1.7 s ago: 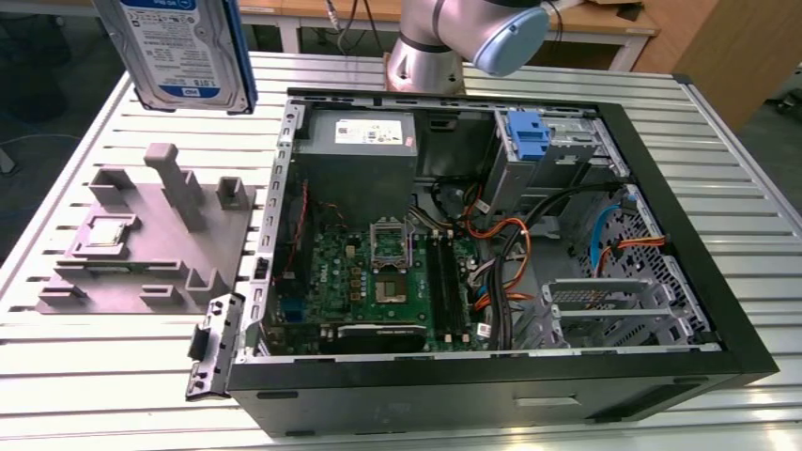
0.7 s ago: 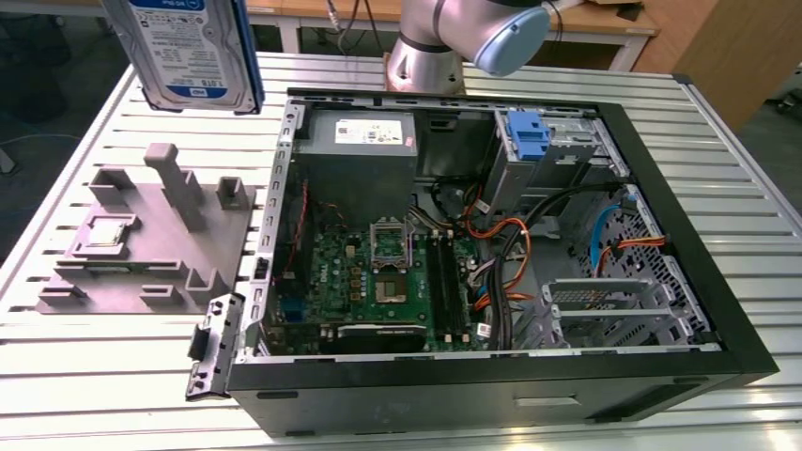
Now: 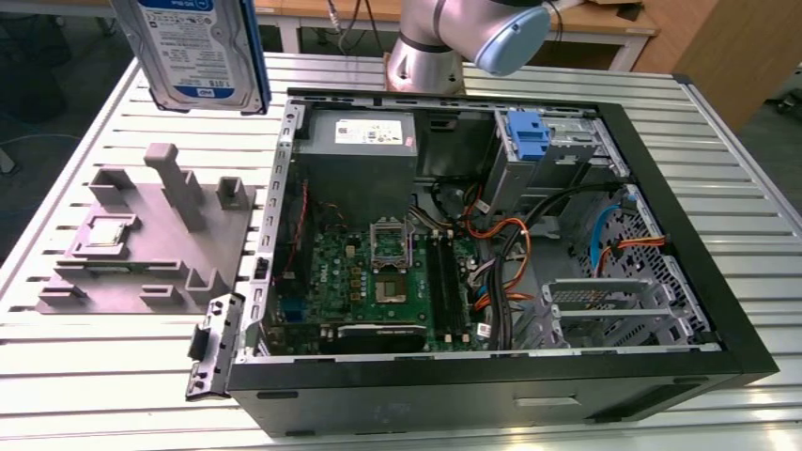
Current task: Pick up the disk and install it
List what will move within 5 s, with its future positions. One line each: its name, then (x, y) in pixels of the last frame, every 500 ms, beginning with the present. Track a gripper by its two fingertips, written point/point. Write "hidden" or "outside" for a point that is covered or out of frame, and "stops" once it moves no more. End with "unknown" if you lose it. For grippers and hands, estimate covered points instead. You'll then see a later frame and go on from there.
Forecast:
hard disk in blue caddy: (193, 41) (198, 42) (204, 43) (209, 43) (212, 43) (214, 43) stops
gripper: outside outside outside outside outside outside stops

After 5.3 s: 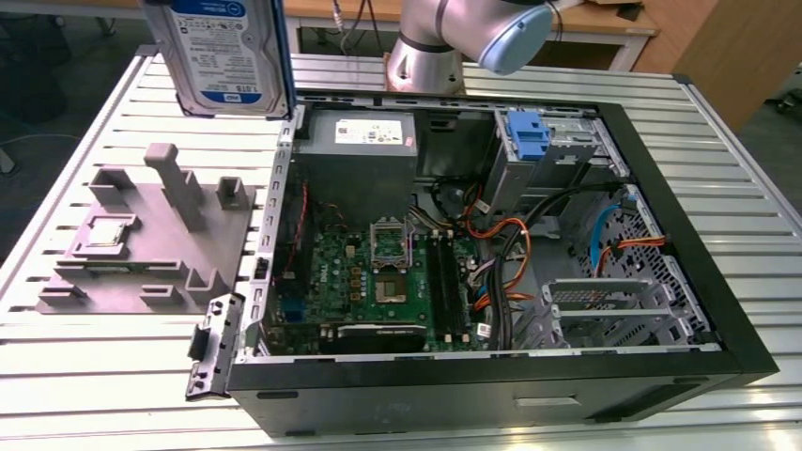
hard disk in blue caddy: (222, 46) (226, 46) (229, 46) (231, 47) (233, 47) (234, 48) (237, 48) (239, 48) (241, 48) stops
gripper: outside/(161, 1) outside/(166, 2) outside/(170, 2) outside/(173, 2) outside/(175, 2) outside/(178, 2) outside/(181, 3) outside/(182, 3) outside/(184, 3) outside/(186, 3) outside/(191, 3)

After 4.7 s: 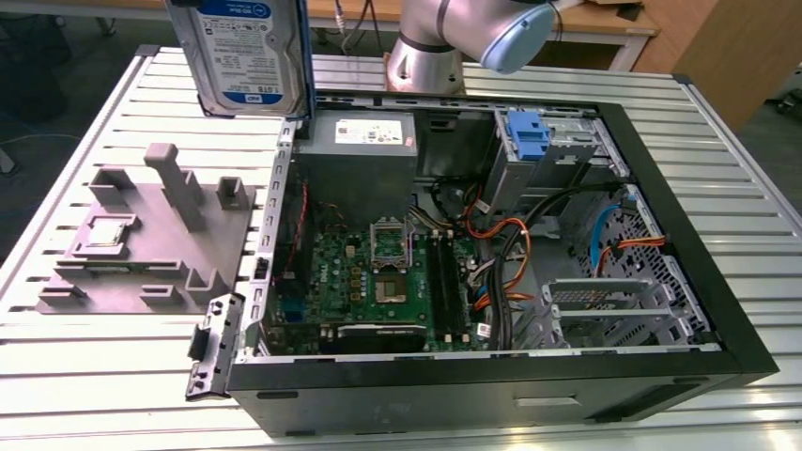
hard disk in blue caddy: (244, 48) (248, 48) (250, 48) (251, 48) (253, 48) (256, 48) (260, 48) (263, 49) (267, 49) stops
gripper: outside/(188, 3) outside/(193, 3) outside/(195, 3) outside/(196, 4) outside/(199, 4) outside/(202, 4) outside/(205, 5) outside/(210, 5) outside/(216, 5) stops

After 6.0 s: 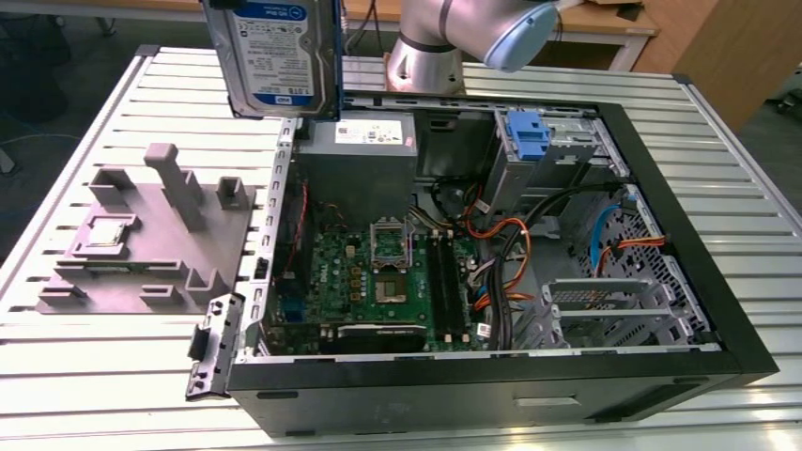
hard disk in blue caddy: (276, 49) (278, 49) (281, 49) (283, 49) (285, 50) (286, 51) (287, 53) (289, 54) (303, 55) (308, 55) (310, 55)
gripper: outside/(225, 6) outside/(229, 6) outside/(232, 6) outside/(235, 6) outside/(237, 6) outside/(238, 7) outside/(237, 11) outside/(241, 13) outside/(258, 14) outside/(264, 14) outside/(264, 14)

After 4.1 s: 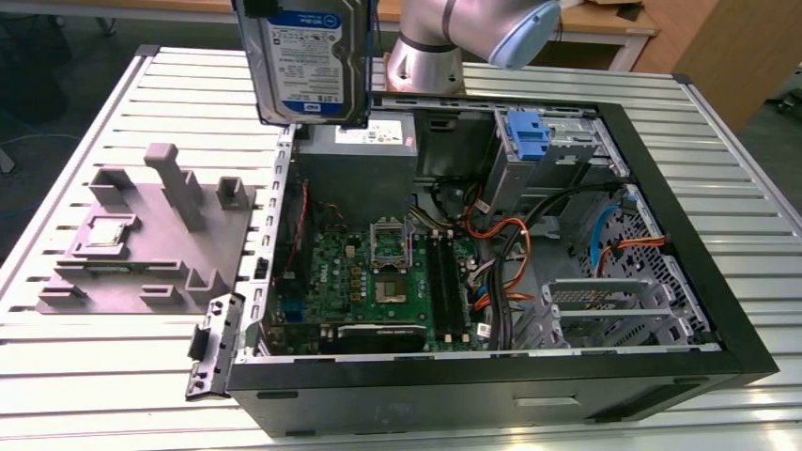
hard disk in blue caddy: (306, 55) (308, 55) (311, 55) (313, 55) (316, 55) (323, 56) (327, 56) (328, 56) (331, 56) stops
gripper: outside/(260, 14) outside/(264, 14) outside/(264, 14) outside/(268, 14) outside/(272, 15) outside/(280, 15) outside/(283, 15) outside/(284, 15) outside/(286, 15) outside/(290, 16) outside/(294, 16)

